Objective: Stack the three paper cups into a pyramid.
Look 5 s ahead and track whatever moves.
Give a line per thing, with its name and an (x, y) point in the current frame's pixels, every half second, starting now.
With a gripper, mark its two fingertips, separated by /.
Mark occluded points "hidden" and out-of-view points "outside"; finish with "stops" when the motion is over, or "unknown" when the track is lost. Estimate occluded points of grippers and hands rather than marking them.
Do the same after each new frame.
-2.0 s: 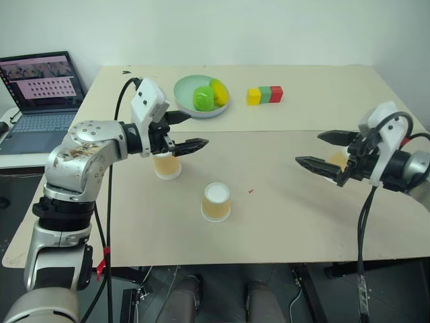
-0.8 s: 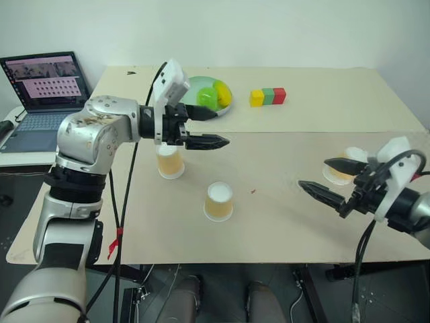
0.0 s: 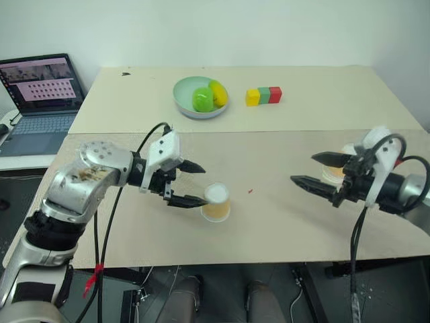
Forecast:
orange and white paper cup: (217, 202) (217, 202) (217, 202) (224, 167) (238, 149) (248, 162) (248, 170) stops
left gripper: (208, 203)/(206, 172) (212, 207)/(206, 177) (222, 206)/(216, 177) (232, 167)/(223, 145) (248, 146)/(238, 128) (261, 162)/(253, 142) (263, 175)/(255, 147) (232, 76)/(210, 46) (169, 142)/(145, 126) (154, 164)/(130, 153) (176, 163)/(152, 151)
right gripper: (290, 177)/(311, 157) (295, 170)/(316, 149) (298, 167)/(321, 145) (299, 166)/(323, 145) (297, 165)/(323, 144) (295, 164)/(322, 143) (294, 165)/(322, 145) (284, 162)/(308, 141) (271, 156)/(290, 133) (266, 158)/(283, 136) (268, 158)/(286, 135)

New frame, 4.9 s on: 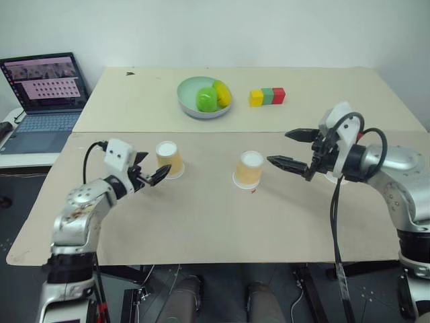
orange and white paper cup: (248, 170) (248, 170) (248, 170) (249, 170) (259, 172) stops
orange and white paper cup: (168, 161) (173, 160) (198, 154) (224, 159) (232, 166) (233, 170) (234, 173) (232, 175) stops
left gripper: (172, 165)/(148, 153) (191, 155)/(168, 143) (215, 151)/(194, 135) (239, 159)/(222, 139) (248, 167)/(233, 146) (250, 171)/(234, 150) (251, 173)/(236, 152) (252, 170)/(240, 147) (270, 122)/(252, 96) (270, 96)/(249, 69) (255, 118)/(238, 88)
right gripper: (267, 158)/(284, 135) (273, 159)/(293, 136) (274, 162)/(295, 139) (278, 164)/(301, 142) (287, 164)/(313, 143) (289, 163)/(315, 142) (289, 162)/(314, 141) (289, 162)/(314, 141) (295, 166)/(320, 145) (317, 166)/(344, 148) (323, 162)/(349, 150)

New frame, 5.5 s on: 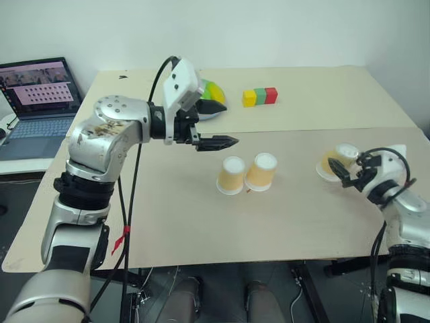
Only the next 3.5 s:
orange and white paper cup: (338, 162) (334, 160) (334, 122) (275, 117) (254, 138) (251, 147) (251, 150) (251, 151)
left gripper: (239, 141)/(227, 108) (238, 142)/(224, 110) (217, 155)/(206, 126) (214, 159)/(202, 130) (216, 159)/(203, 130) (217, 159)/(205, 130) (218, 159)/(205, 130) (221, 158)/(208, 129)
right gripper: (329, 158)/(353, 152) (324, 148)/(346, 142) (319, 110)/(343, 96) (257, 106)/(275, 88) (235, 127)/(251, 113) (231, 136)/(249, 121) (233, 134)/(254, 115) (247, 92)/(274, 73)

